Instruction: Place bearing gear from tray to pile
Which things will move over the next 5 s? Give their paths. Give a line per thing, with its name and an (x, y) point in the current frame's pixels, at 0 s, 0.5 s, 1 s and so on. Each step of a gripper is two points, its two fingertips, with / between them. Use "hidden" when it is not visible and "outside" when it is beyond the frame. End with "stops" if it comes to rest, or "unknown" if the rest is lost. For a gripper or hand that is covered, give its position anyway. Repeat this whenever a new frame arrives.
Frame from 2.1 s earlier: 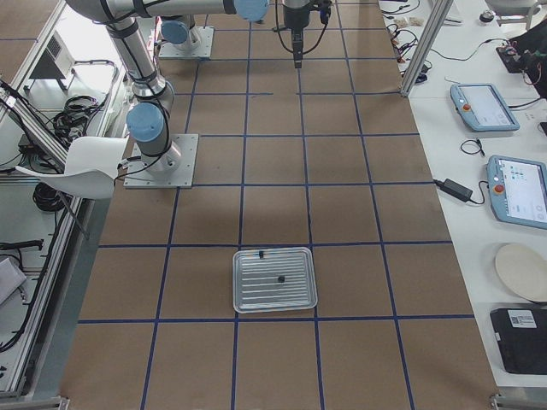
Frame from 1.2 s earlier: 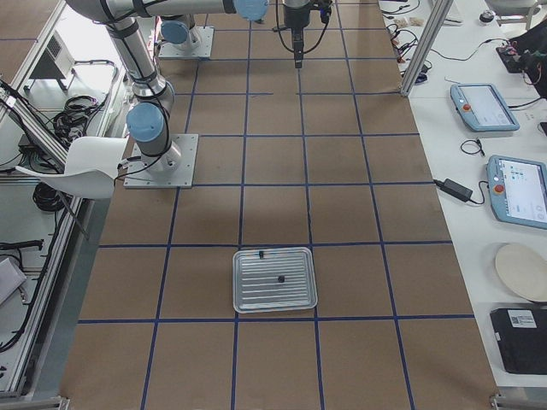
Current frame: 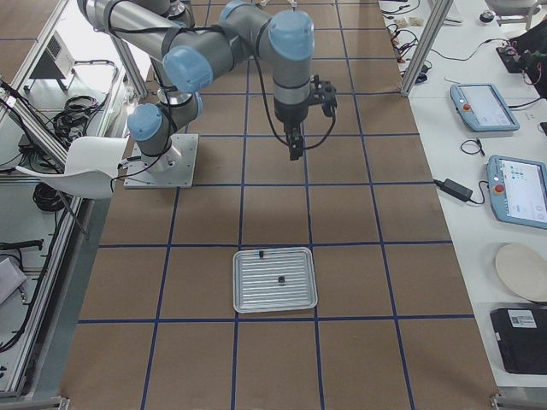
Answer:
small black bearing gear: (261, 254) (261, 254) (261, 254) (261, 254) (261, 254) hidden hidden hidden hidden (270, 207) (282, 163)
robot's right gripper: (289, 133)/(295, 159) (260, 195)/(274, 223) (254, 232)/(277, 248) (261, 246)/(287, 254) (256, 251)/(282, 255) (251, 254)/(274, 258) (255, 255)/(268, 257) (258, 256)/(263, 256) (259, 255)/(263, 256) (266, 218)/(270, 219) (283, 154)/(286, 156)

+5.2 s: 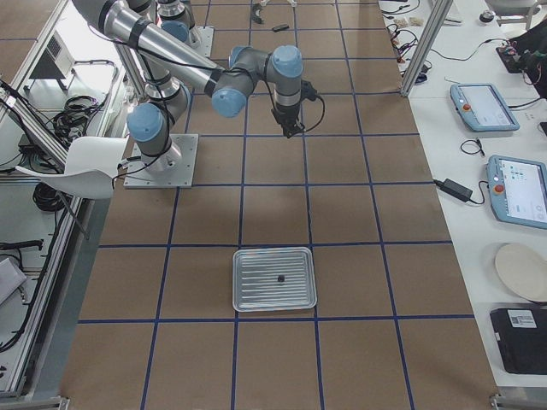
small black bearing gear: (289, 135) (294, 113) (299, 91) hidden hidden hidden hidden (300, 88) (300, 88) (300, 88) (301, 66)
small black bearing gear: (281, 278) (281, 278) (281, 278) (281, 278) (281, 278) (281, 278) (281, 278) (281, 278) (281, 278) (281, 278) (285, 235)
robot's left gripper: outside outside outside outside outside (296, 20)/(297, 31) (302, 58)/(303, 70) (300, 75)/(303, 88) (297, 81)/(301, 92) (299, 87)/(300, 92) (301, 76)/(302, 77)
robot's right gripper: (288, 129)/(290, 131) (297, 94)/(299, 96) (302, 80)/(303, 82) (303, 77)/(308, 86) (307, 90)/(320, 105) (297, 146)/(312, 166) (285, 224)/(301, 245) (277, 264)/(293, 284) (278, 272)/(289, 286) (280, 276)/(285, 282) (287, 240)/(291, 246)

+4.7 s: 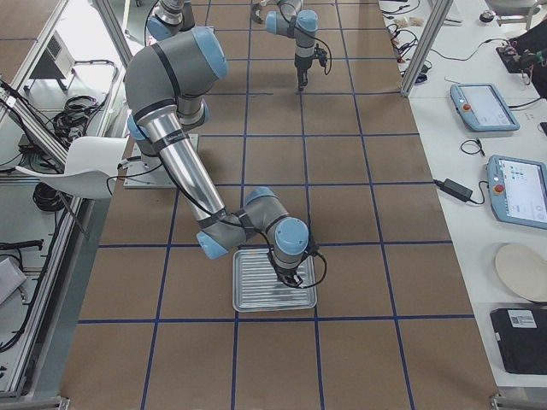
small black bearing gear: (300, 88) (301, 55) (301, 24) (293, 12) hidden hidden hidden hidden hidden hidden hidden
small black bearing gear: (281, 278) (287, 215) (292, 154) (292, 124) (292, 107) (291, 92) stops
robot's left gripper: (300, 88)/(300, 90) (302, 63)/(303, 65) (298, 23)/(298, 25) (286, 11)/(286, 12) (280, 10)/(279, 12) (281, 9)/(281, 13) (290, 5)/(289, 13) (295, 13)/(294, 22) (298, 40)/(299, 50) (294, 67)/(296, 78) (291, 80)/(293, 93)
robot's right gripper: (282, 273)/(286, 279) (289, 216)/(293, 222) (291, 147)/(292, 152) (294, 105)/(294, 110) (294, 93)/(294, 97) (292, 90)/(293, 94) (296, 83)/(298, 92) (302, 57)/(304, 73) (299, 48)/(300, 64) (300, 49)/(301, 66) (302, 51)/(302, 68)

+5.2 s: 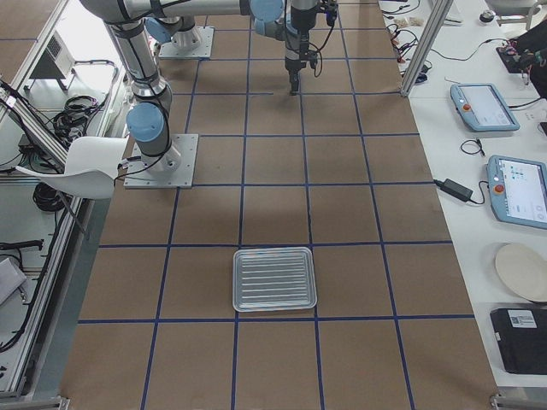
robot's left gripper: (291, 83)/(293, 95) (291, 89)/(292, 95) (293, 86)/(294, 89) (303, 45)/(303, 49) (295, 17)/(295, 20) (286, 7)/(286, 10) (283, 11)/(283, 13) (283, 12)/(282, 16) (289, 4)/(287, 13) outside/(295, 6) outside

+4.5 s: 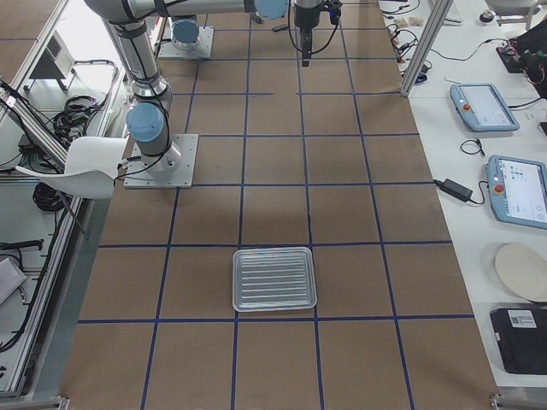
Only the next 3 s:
robot's left gripper: outside/(295, 5) outside outside outside outside stops

